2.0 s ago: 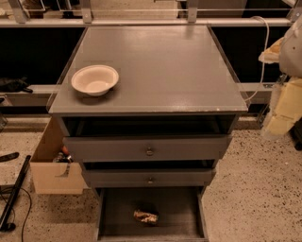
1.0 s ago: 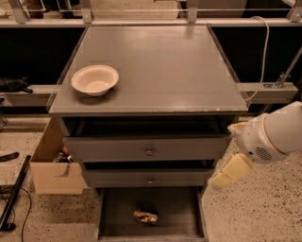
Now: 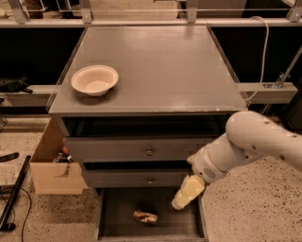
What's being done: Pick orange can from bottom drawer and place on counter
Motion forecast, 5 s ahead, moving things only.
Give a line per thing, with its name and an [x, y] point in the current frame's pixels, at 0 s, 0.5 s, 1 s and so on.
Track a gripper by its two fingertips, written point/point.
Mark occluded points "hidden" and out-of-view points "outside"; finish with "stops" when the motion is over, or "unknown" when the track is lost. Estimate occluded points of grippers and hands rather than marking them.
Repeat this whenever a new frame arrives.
robot gripper with yellow fingers: [176, 206]/[188, 160] [171, 212]/[182, 168] [164, 216]/[176, 174] [159, 220]/[172, 177] [162, 224]/[175, 180] [164, 227]/[179, 183] [166, 229]/[184, 188] [171, 230]/[191, 191] [174, 231]/[194, 192] [166, 229]/[185, 193] [161, 227]/[178, 193]

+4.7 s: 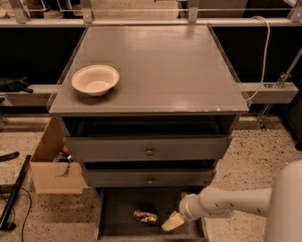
robot gripper with yellow fingers: [164, 228]/[182, 193] [161, 227]/[177, 194] [158, 228]/[174, 194] [148, 223]/[167, 191] [144, 221]/[165, 190] [144, 224]/[162, 193] [144, 229]/[160, 199] [144, 231]/[161, 201] [143, 230]/[158, 203] [143, 227]/[154, 205] [143, 225]/[151, 209]

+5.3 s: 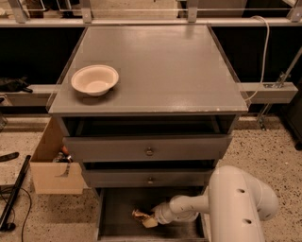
crushed orange can: [143, 217] [147, 217] [154, 216] [160, 215] [167, 214] [174, 217] [176, 225] [175, 218] [173, 210] [181, 178] [182, 164]
robot gripper with yellow fingers: [143, 223]/[149, 211] [147, 223]/[153, 210] [155, 223]/[161, 209] [161, 223]/[168, 209] [167, 223]/[175, 208] [174, 229]/[183, 210] [175, 239]/[185, 215] [173, 232]/[184, 208] [171, 225]/[182, 200] [179, 193]/[190, 167] [180, 179]/[191, 152]

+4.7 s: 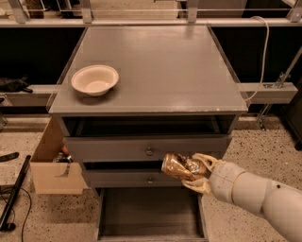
crushed orange can: [184, 167] [182, 162] [170, 134] [169, 130] [165, 115] [170, 84] [174, 52] [166, 61] [168, 50] [180, 35] [191, 35]
robot gripper with yellow fingers: [182, 182]/[193, 156] [180, 177]/[190, 151] [169, 150]/[178, 122] [168, 145]/[177, 117] [164, 130]/[174, 103] [169, 100]/[180, 71] [173, 70]/[185, 39] [165, 78]/[178, 48] [166, 67]/[181, 39] [178, 52]/[192, 26] [188, 51]/[202, 26]

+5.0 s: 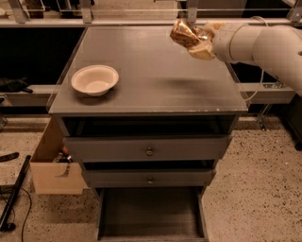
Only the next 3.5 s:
crushed orange can: [191, 35] [188, 39] [185, 55] [184, 68] [184, 69] [185, 68] [187, 65] [208, 72]
robot gripper with yellow fingers: [188, 51]/[202, 26] [185, 54]/[199, 29] [183, 69]/[196, 44] [182, 82]/[195, 56] [182, 82]/[195, 57] [183, 81]/[196, 56] [184, 79]/[198, 53] [180, 97]/[211, 40]

